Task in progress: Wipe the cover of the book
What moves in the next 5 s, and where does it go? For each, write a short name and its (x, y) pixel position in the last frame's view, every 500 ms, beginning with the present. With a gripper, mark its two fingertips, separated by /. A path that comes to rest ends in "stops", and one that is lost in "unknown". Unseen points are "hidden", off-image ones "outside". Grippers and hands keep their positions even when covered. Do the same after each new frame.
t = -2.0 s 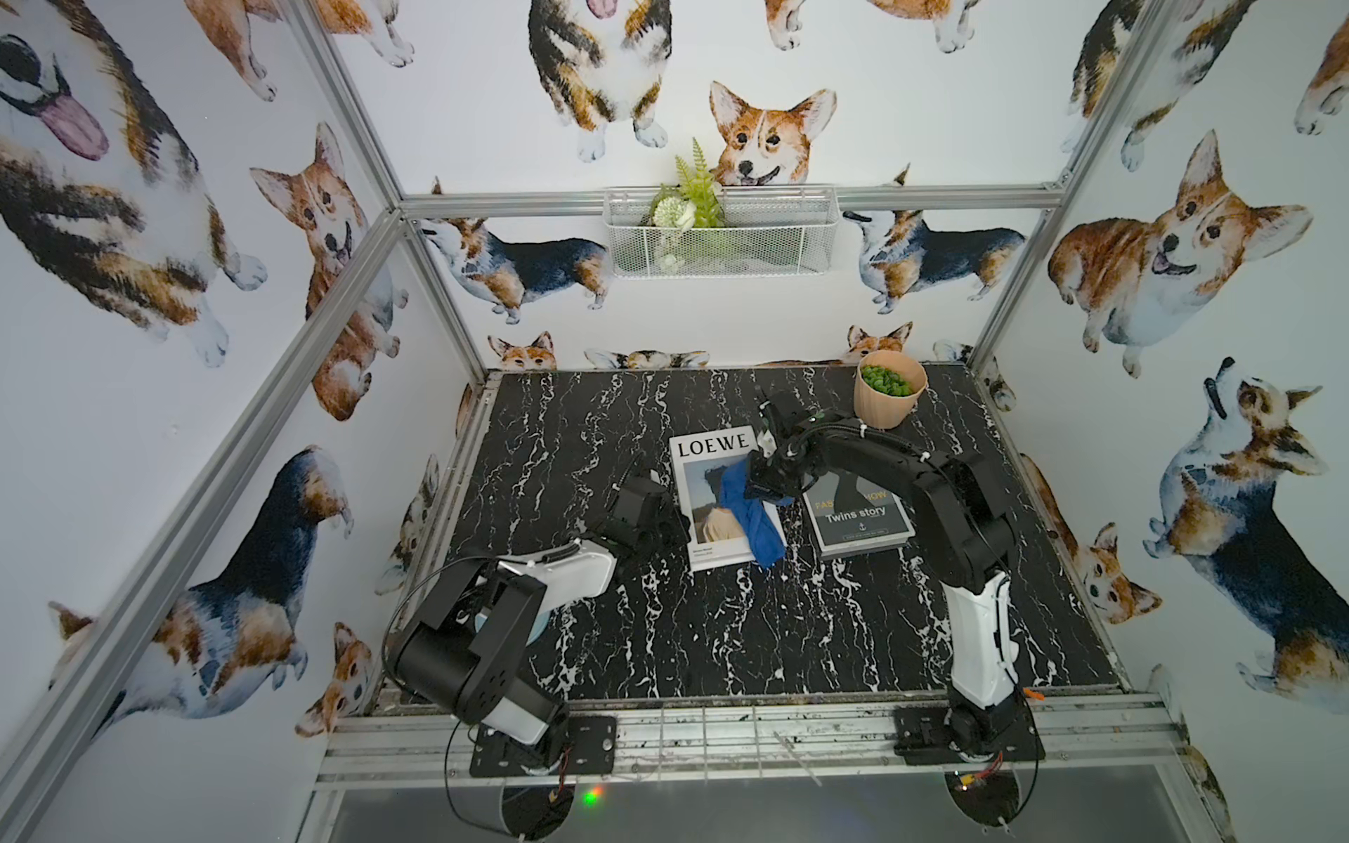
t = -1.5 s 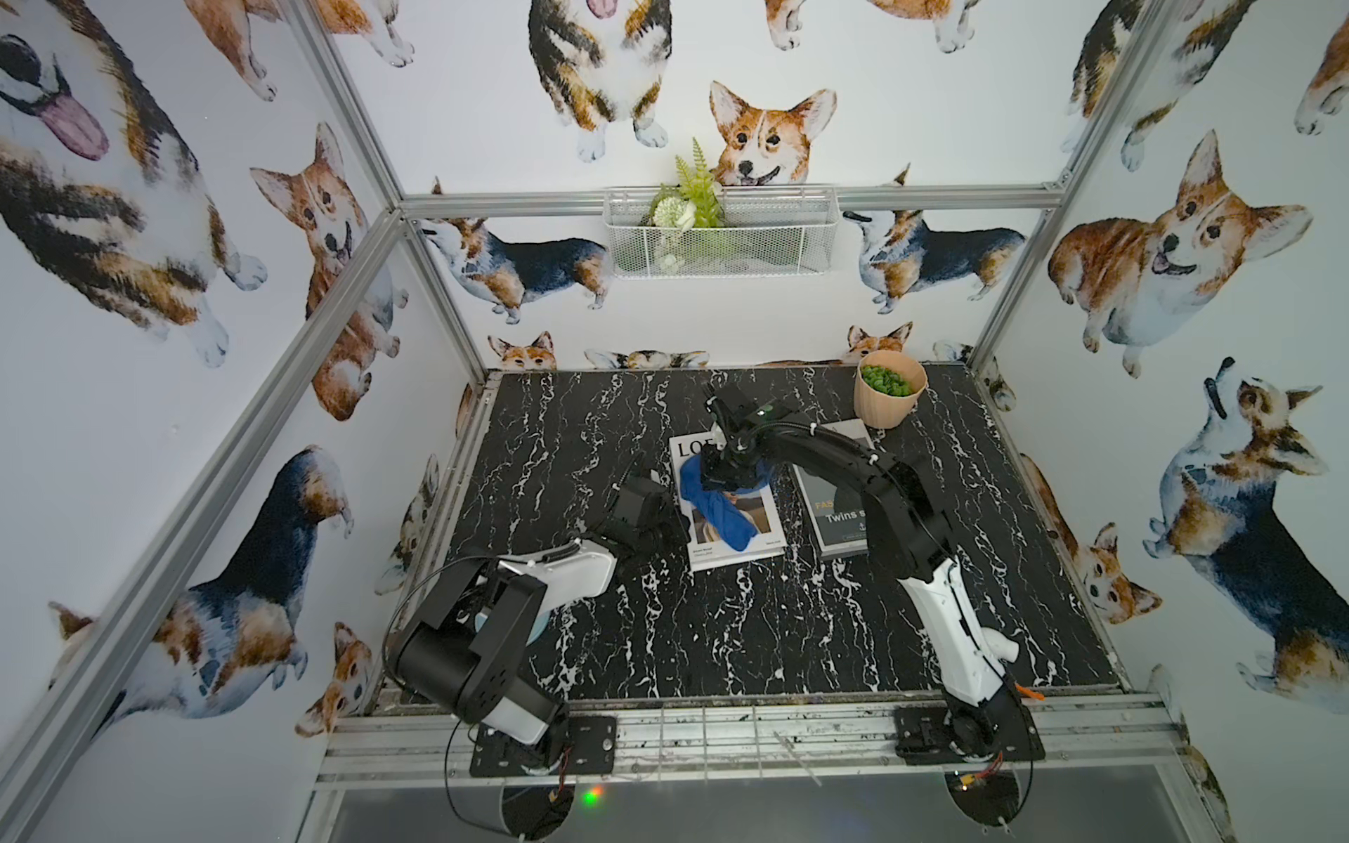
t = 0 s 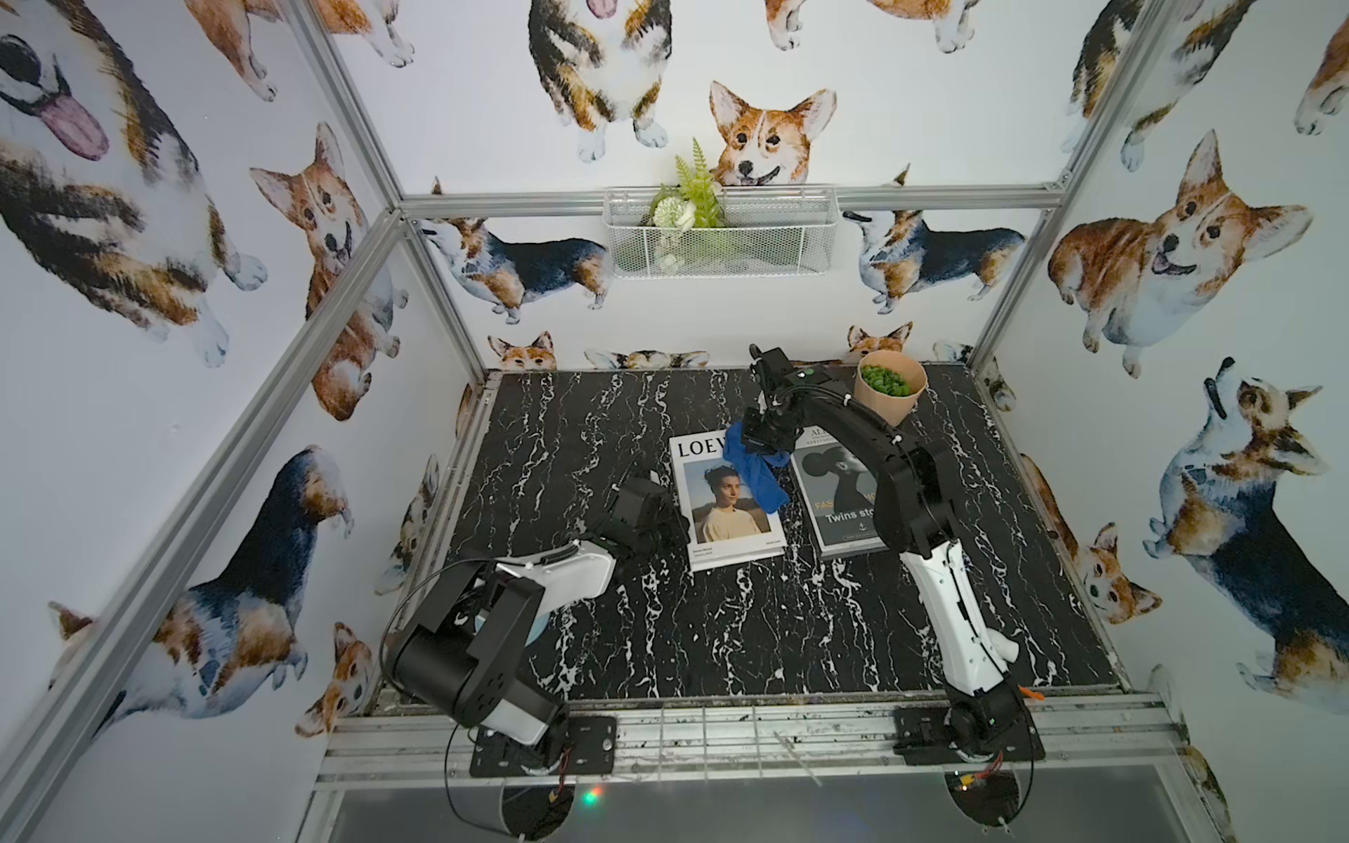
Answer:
blue cloth: (757, 466) (729, 478) (754, 521) (759, 526) (762, 531) (742, 514) (736, 482) (744, 463) (738, 472) (756, 503) (750, 528)
right gripper: (746, 445)/(746, 434) (716, 467)/(716, 456) (742, 505)/(742, 495) (751, 513)/(751, 503) (755, 518)/(755, 508) (730, 502)/(730, 491) (721, 468)/(721, 457) (733, 447)/(733, 437) (730, 460)/(730, 449) (743, 493)/(743, 482) (739, 515)/(739, 504)

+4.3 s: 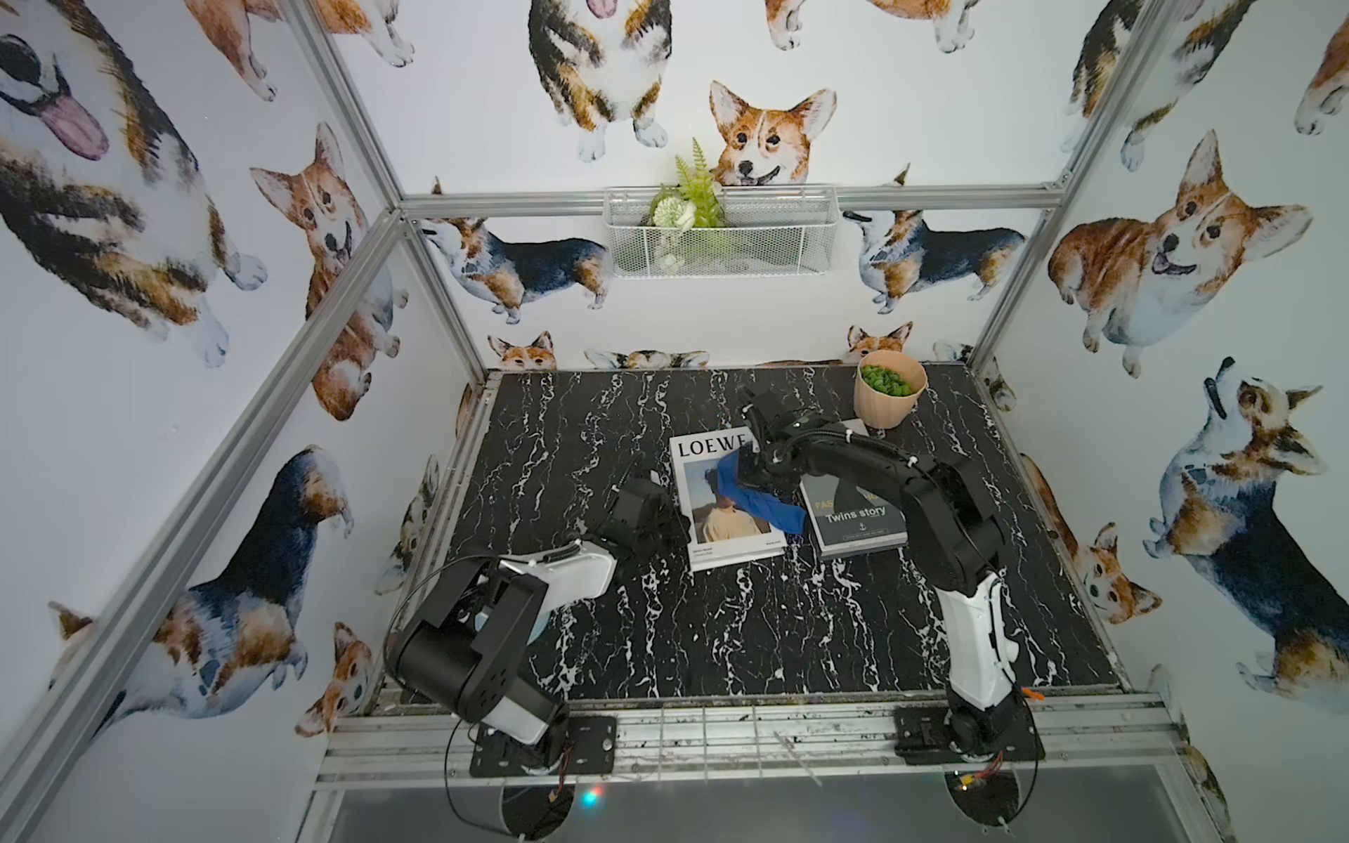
blue cloth: (755, 491) (759, 520) (738, 539) (752, 542) (740, 541) (728, 540) (756, 543) (737, 552) (756, 544) (748, 516) (731, 497)
right gripper: (740, 483)/(740, 472) (748, 508)/(748, 497) (725, 525)/(725, 514) (738, 527)/(738, 516) (725, 525)/(725, 515) (713, 523)/(713, 513) (746, 529)/(746, 518) (727, 538)/(727, 527) (746, 531)/(746, 521) (744, 502)/(744, 491) (717, 487)/(717, 476)

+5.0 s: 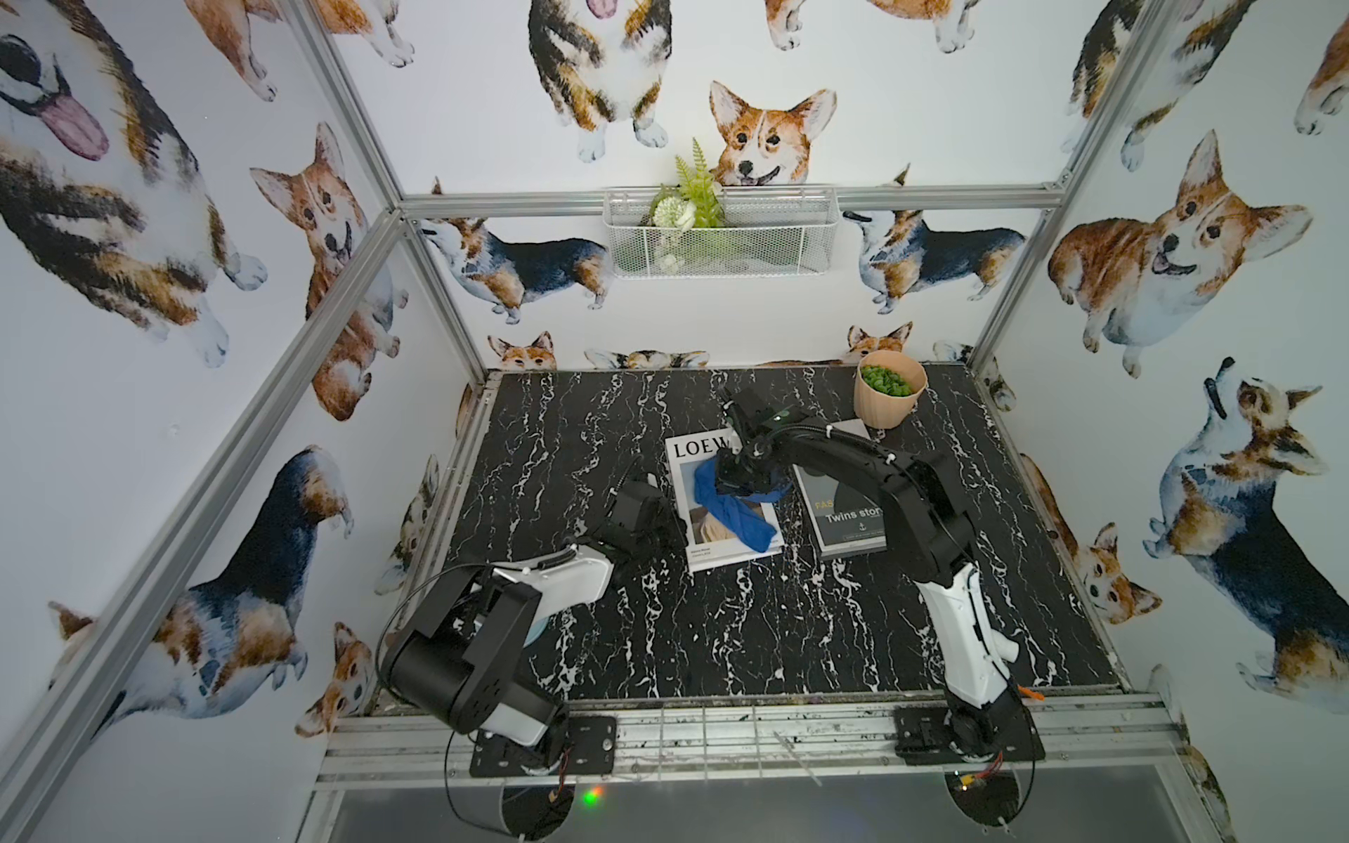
blue cloth: (731, 497) (765, 466) (755, 475) (773, 510) (781, 510) (748, 526) (719, 541) (715, 543) (720, 542) (741, 536) (751, 517)
right gripper: (717, 487)/(717, 476) (757, 449)/(757, 438) (746, 459)/(746, 449) (766, 499)/(766, 488) (770, 491)/(770, 481) (737, 507)/(737, 497) (707, 526)/(707, 515) (701, 531)/(701, 521) (710, 531)/(710, 521) (736, 524)/(736, 513) (747, 504)/(747, 493)

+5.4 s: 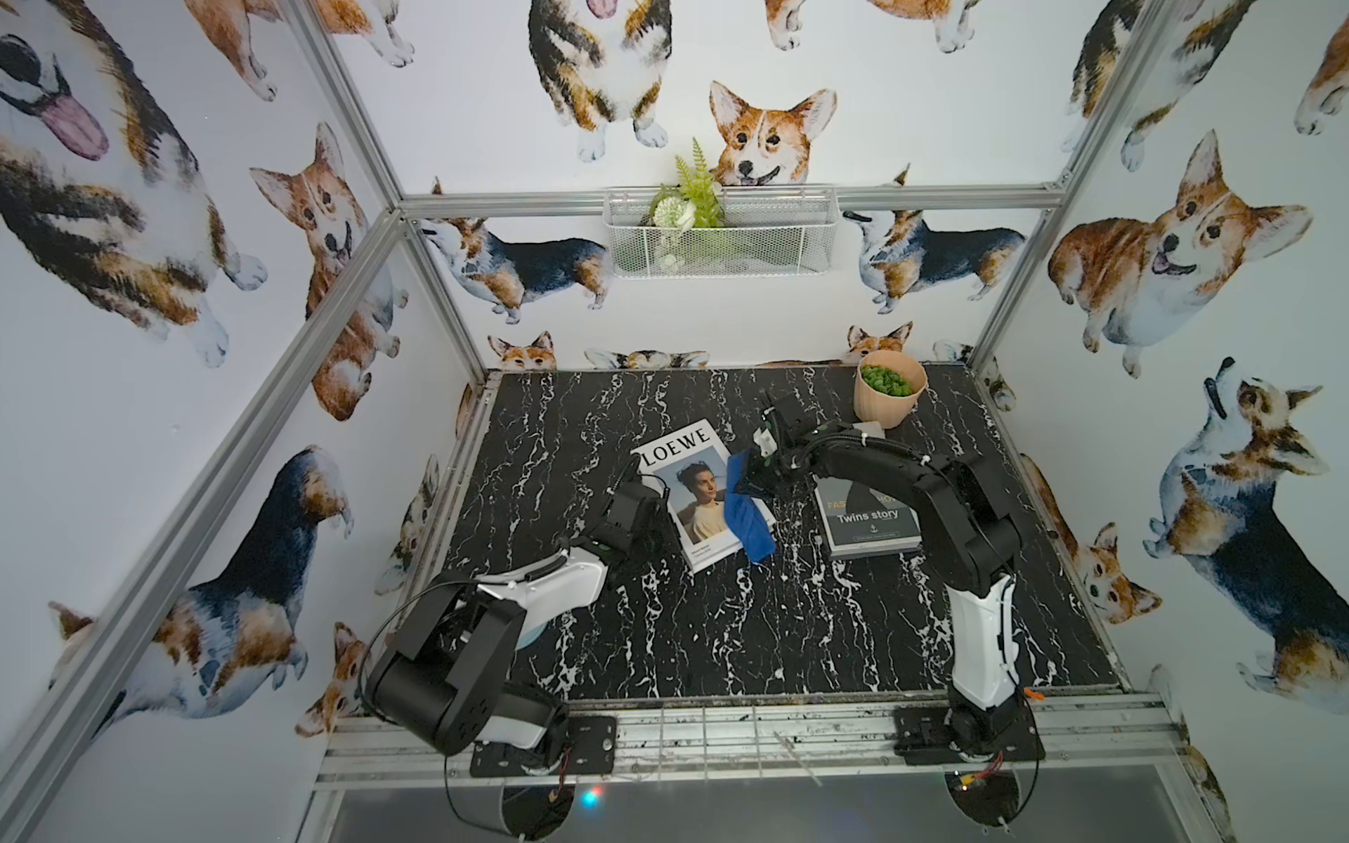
blue cloth: (746, 504) (740, 476) (737, 477) (740, 521) (743, 543) (747, 530) (748, 510) (747, 486) (749, 471) (778, 476) (797, 486)
white LOEWE book: (702, 493) (702, 493) (696, 492) (681, 490) (670, 488) (664, 484) (648, 483) stops
left gripper: (674, 548)/(668, 518) (674, 548)/(668, 518) (669, 543)/(663, 514) (657, 532)/(649, 502) (649, 520)/(639, 491) (648, 508)/(636, 479) (651, 501)/(637, 473) (655, 498)/(640, 471) (649, 502)/(636, 475) (632, 508)/(622, 479) (628, 510)/(622, 481)
right gripper: (740, 491)/(740, 481) (735, 465)/(735, 454) (731, 464)/(731, 454) (729, 502)/(729, 491) (728, 521)/(728, 511) (729, 513)/(729, 503) (733, 491)/(733, 481) (736, 472)/(736, 462) (756, 451)/(755, 432) (796, 446)/(795, 424) (805, 451)/(804, 430)

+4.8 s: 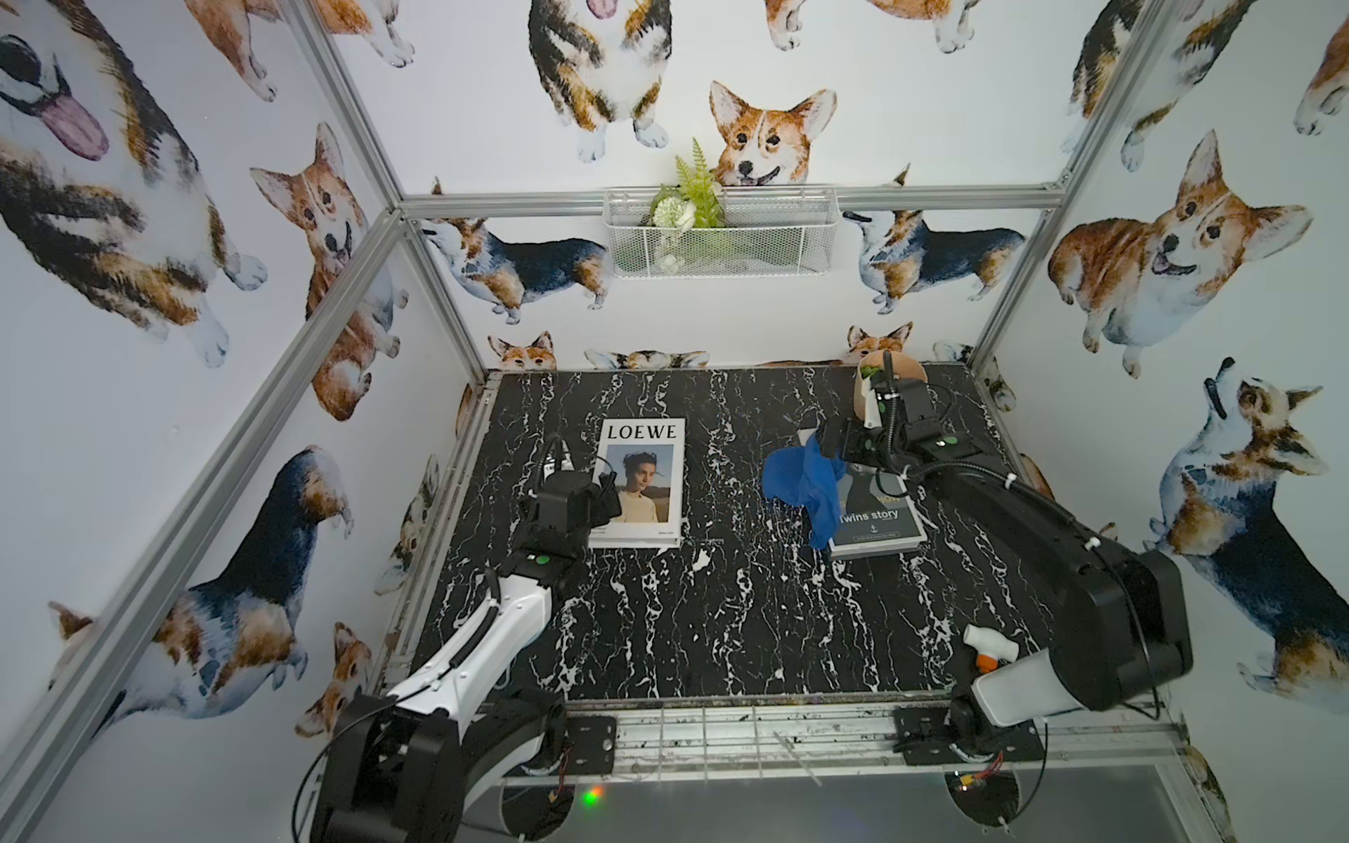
blue cloth: (805, 485) (785, 488) (769, 491) (769, 493) (768, 493) (765, 493) (761, 491) (751, 493) stops
left gripper: (620, 510)/(611, 481) (640, 509)/(637, 481) (669, 511)/(669, 483) (726, 520)/(725, 493) (744, 511)/(752, 483) (736, 510)/(742, 481) (755, 494)/(763, 462) (713, 513)/(721, 478) (636, 533)/(645, 504) (621, 532)/(632, 502) (599, 526)/(613, 495)
right gripper: (822, 451)/(822, 432) (779, 450)/(778, 426) (747, 449)/(746, 421) (755, 448)/(760, 419) (755, 438)/(763, 411) (785, 422)/(800, 395) (791, 427)/(805, 397) (810, 446)/(822, 416) (854, 512)/(862, 482) (882, 527)/(885, 502) (895, 518)/(900, 493)

